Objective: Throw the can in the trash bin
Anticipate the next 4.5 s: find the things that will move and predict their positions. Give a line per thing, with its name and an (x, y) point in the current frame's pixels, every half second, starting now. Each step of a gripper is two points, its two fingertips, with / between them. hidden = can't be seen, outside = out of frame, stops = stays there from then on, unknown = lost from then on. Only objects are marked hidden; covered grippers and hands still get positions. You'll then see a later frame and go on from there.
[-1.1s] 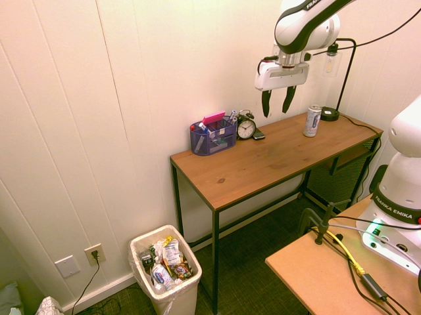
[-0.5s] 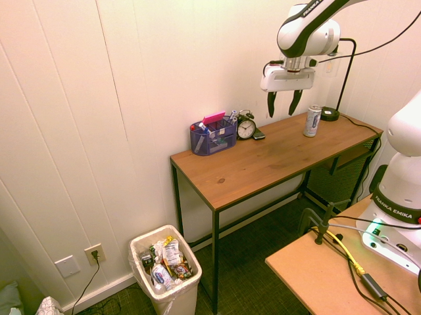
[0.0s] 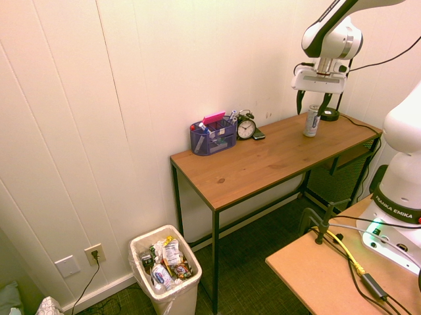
silver drink can: (312, 121) (312, 121) (312, 120) (312, 120) (311, 119) (283, 123) (237, 130) (206, 155) (194, 201) (181, 247)
robot gripper: (299, 115)/(318, 116) (301, 116)/(321, 117) (303, 118)/(324, 118) (305, 118)/(322, 119) (306, 118)/(318, 119) (279, 122)/(290, 122) (234, 129)/(247, 126) (198, 137)/(214, 132) (174, 144)/(193, 139) (150, 151)/(172, 147)

